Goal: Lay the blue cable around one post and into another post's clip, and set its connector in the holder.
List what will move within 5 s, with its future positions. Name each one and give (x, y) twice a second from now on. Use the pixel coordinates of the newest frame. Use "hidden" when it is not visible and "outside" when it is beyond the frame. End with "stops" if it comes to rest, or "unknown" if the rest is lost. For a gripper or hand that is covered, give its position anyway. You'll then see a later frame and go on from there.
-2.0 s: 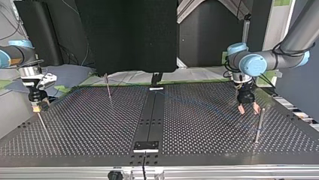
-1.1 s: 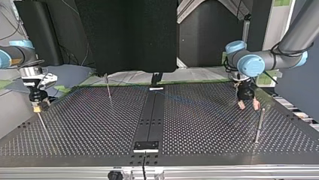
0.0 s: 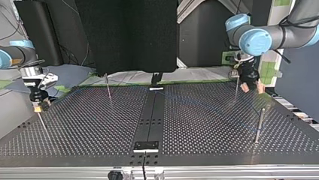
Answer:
robot's left gripper: (252, 86) (260, 84) (267, 97) (265, 108) (287, 123) (288, 121) (287, 121) (286, 120) (286, 120) (285, 120) (278, 117)

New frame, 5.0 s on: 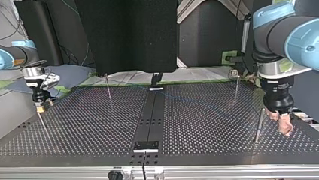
robot's left gripper: (278, 117) (245, 108) (203, 91) (185, 71) (179, 56) (184, 47) (188, 40) (187, 46) (187, 51) (187, 55) (187, 55)

